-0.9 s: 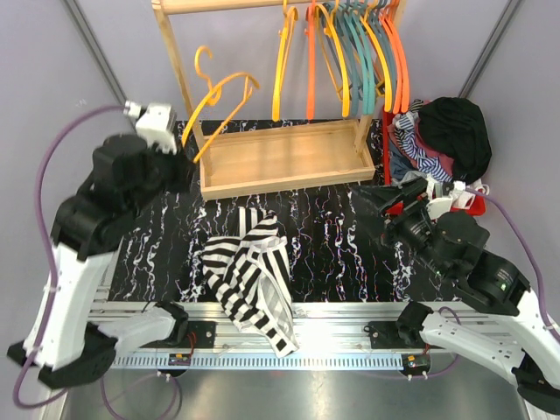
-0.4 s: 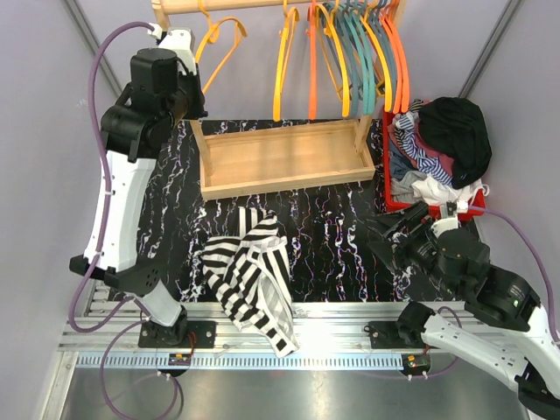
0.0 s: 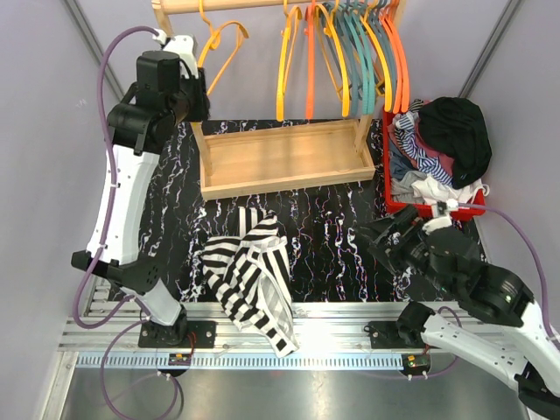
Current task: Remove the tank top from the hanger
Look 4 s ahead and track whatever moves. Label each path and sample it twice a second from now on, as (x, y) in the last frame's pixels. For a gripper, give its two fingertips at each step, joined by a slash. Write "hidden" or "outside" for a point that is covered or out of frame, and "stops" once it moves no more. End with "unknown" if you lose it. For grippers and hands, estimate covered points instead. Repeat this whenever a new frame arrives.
black-and-white striped tank top: (251, 275) (251, 275) (251, 275) (317, 246) (440, 134) (456, 92) (444, 109) (452, 105) (452, 103)
robot's left gripper: (194, 104)/(207, 104) (158, 184)/(194, 183) (155, 216)/(189, 214) (154, 227)/(188, 226) (171, 228)/(202, 229) (177, 226)/(205, 226) (190, 232)/(216, 231) (188, 229)/(214, 230) (193, 224)/(218, 230)
robot's right gripper: (353, 226)/(368, 247) (277, 264)/(308, 262) (239, 269)/(268, 263) (302, 254)/(302, 254) (466, 116)/(466, 116) (478, 64)/(478, 64) (433, 111)/(438, 116) (467, 51)/(494, 75) (397, 171)/(417, 185)

